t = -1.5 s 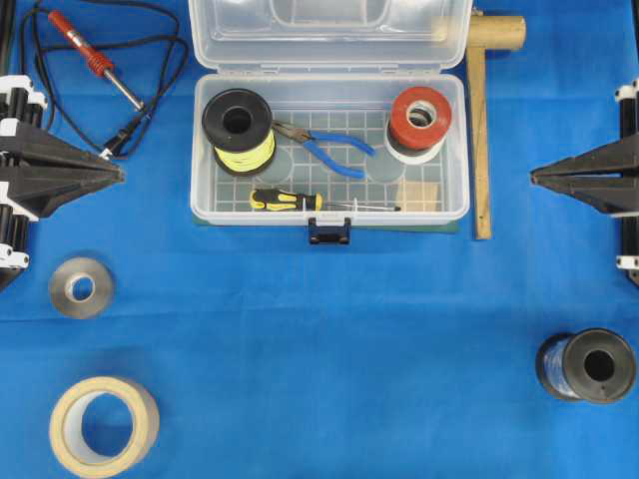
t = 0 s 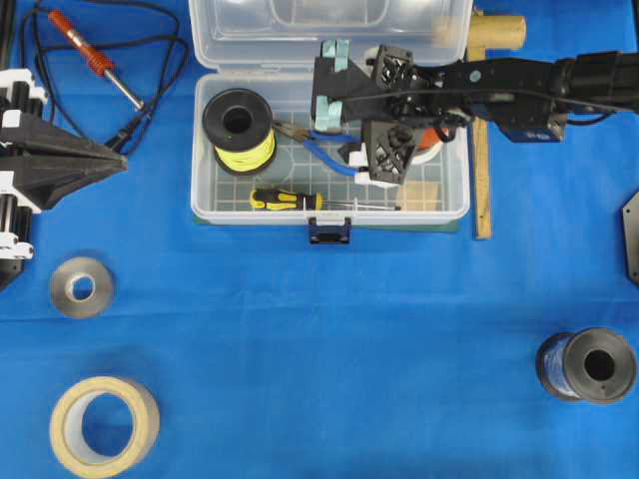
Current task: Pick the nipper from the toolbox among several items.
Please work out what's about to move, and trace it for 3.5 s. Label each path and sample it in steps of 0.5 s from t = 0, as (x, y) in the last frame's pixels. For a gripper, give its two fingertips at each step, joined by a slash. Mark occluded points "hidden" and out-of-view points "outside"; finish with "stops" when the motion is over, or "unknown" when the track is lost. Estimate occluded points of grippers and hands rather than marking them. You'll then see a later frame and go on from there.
blue-handled nipper pliers: (323, 147) (321, 142) (317, 130) (331, 137) (326, 265) (322, 307) (321, 314) (321, 314)
right gripper: (336, 123)/(338, 151) (334, 123)/(336, 138) (330, 111)/(332, 121) (349, 117)/(351, 126) (350, 242)/(352, 253) (347, 285)/(349, 296) (351, 279)/(353, 307) (358, 257)/(363, 308)

